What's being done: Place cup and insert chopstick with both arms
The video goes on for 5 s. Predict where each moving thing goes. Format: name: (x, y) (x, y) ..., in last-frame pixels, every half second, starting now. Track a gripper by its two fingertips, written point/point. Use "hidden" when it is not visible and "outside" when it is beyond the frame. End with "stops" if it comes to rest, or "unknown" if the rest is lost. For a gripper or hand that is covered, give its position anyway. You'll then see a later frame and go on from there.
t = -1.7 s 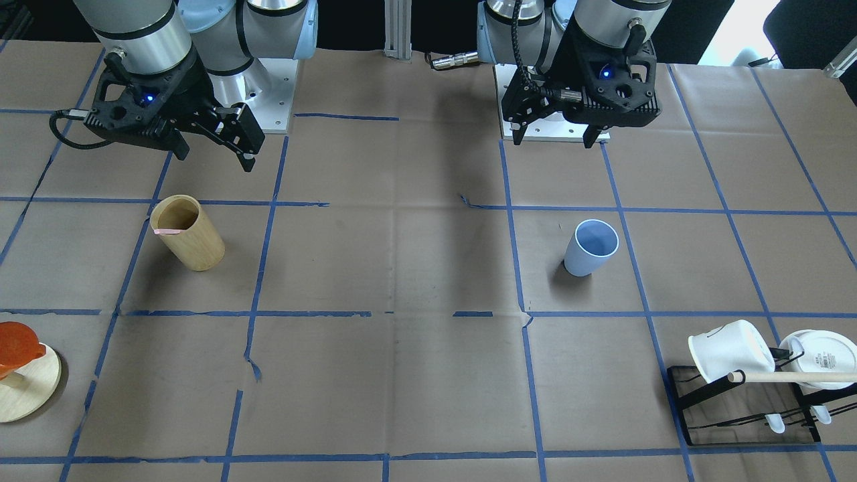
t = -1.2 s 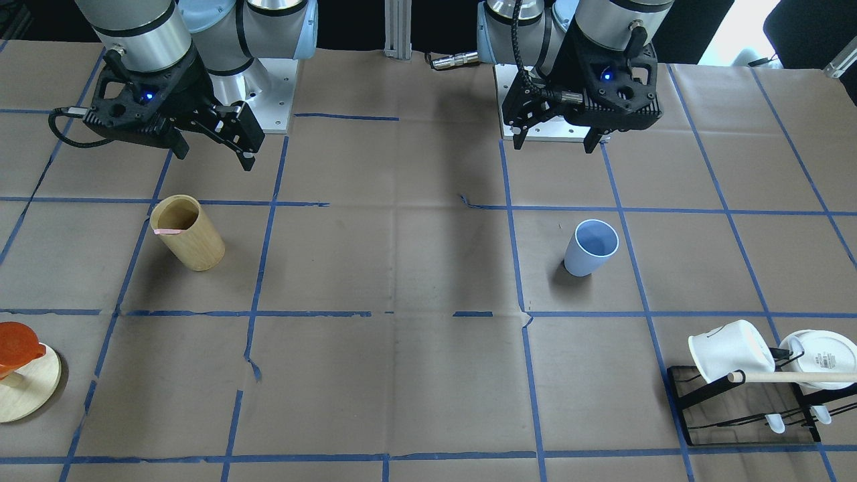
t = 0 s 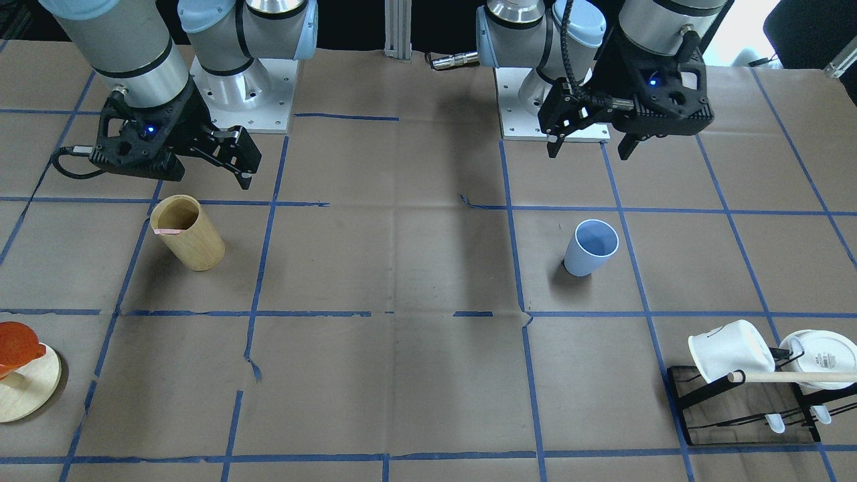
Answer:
light blue cup: (589, 248) (589, 248) (589, 248) (589, 248) (589, 248) (586, 248) (553, 257) (520, 265) (474, 278) (405, 297) (393, 297)
robot's left gripper: (618, 156)/(554, 154) (669, 166)/(610, 168) (671, 203)/(619, 203) (648, 230)/(601, 230) (636, 237)/(594, 237) (623, 237)/(593, 237) (610, 241)/(608, 241) (581, 249)/(579, 249) (500, 267)/(497, 267) (413, 282)/(411, 283) (407, 281)/(402, 282)
robot's right gripper: (245, 184)/(184, 176) (226, 199)/(164, 194) (200, 210)/(138, 210) (189, 223)/(128, 224) (185, 222)/(124, 223) (192, 226)/(133, 227) (192, 230)/(133, 231) (189, 235)/(142, 234) (172, 232)/(166, 232) (167, 231)/(161, 231) (147, 219)/(141, 218)

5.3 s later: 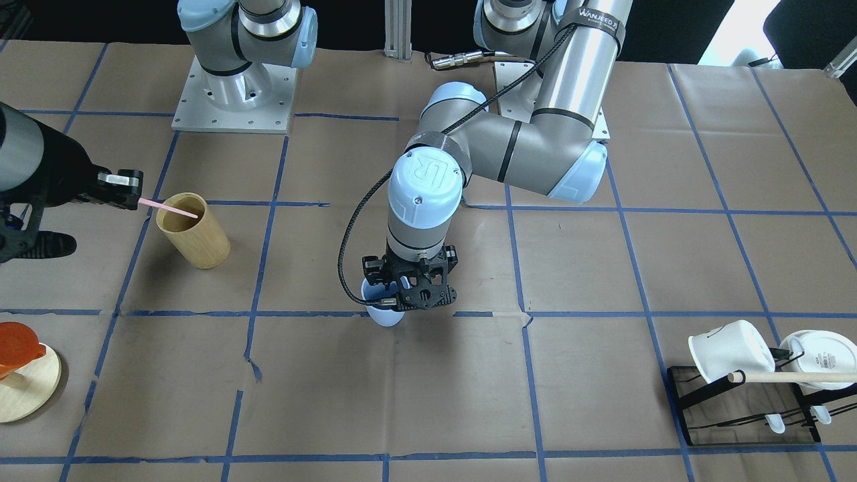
pink chopstick: (167, 209) (222, 216) (276, 223) (327, 232) (352, 255) (370, 273) (373, 281) (376, 286) (366, 298) stops
robot's left gripper: (425, 279)/(392, 284) (499, 248)/(442, 252) (579, 176)/(518, 175) (602, 151)/(537, 150) (609, 147)/(543, 147) (607, 148)/(541, 147) (601, 147)/(535, 146) (599, 143)/(534, 142) (600, 142)/(535, 140) (602, 149)/(537, 145) (609, 149)/(544, 146)
robot's right gripper: (133, 202)/(126, 202) (121, 191)/(113, 191) (199, 193)/(191, 193) (314, 206)/(307, 205) (345, 234)/(339, 233) (358, 244)/(352, 243) (363, 253)/(356, 252) (368, 259)/(362, 258) (374, 262)/(351, 259) (367, 258)/(312, 251) (288, 228)/(228, 221)

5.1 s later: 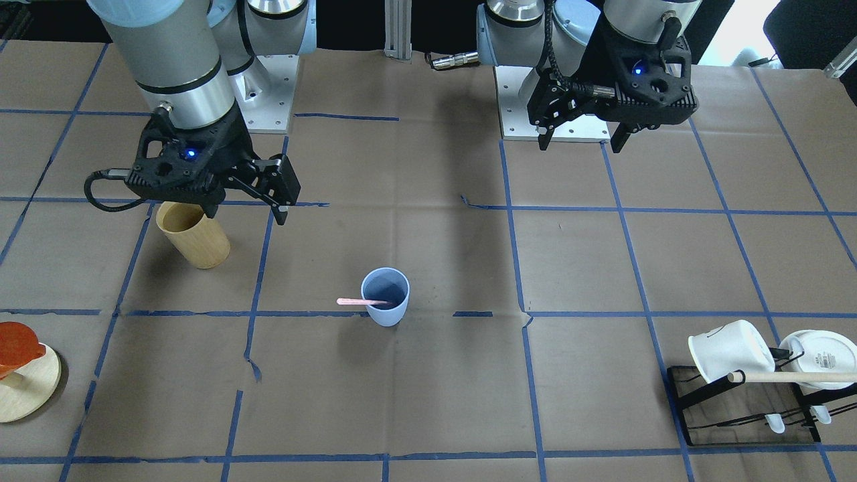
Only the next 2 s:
robot's right gripper: (282, 223)/(221, 217) (255, 190)/(192, 182) (255, 166)/(191, 158) stops

